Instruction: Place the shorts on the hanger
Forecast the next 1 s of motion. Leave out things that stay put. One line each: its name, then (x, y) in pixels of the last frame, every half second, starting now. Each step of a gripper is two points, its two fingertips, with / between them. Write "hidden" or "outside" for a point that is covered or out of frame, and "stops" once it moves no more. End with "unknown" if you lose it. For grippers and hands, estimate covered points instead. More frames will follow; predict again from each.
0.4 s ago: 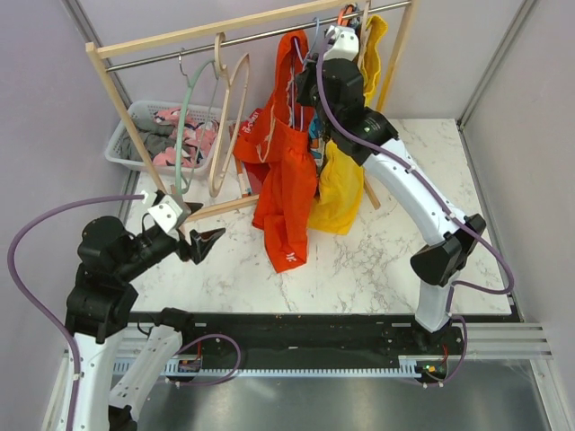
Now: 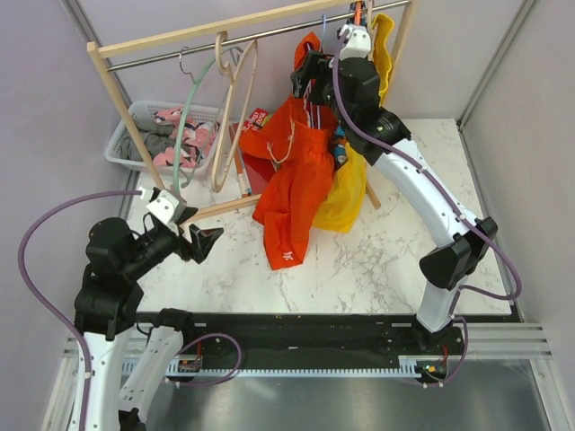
green hanger: (199, 113) (185, 115) (181, 115)
robot's left gripper: (199, 208)/(222, 227) (177, 211)/(208, 226) (162, 234)/(198, 252)
robot's right gripper: (296, 73)/(324, 76) (309, 79)/(343, 75) (343, 147)/(377, 128)

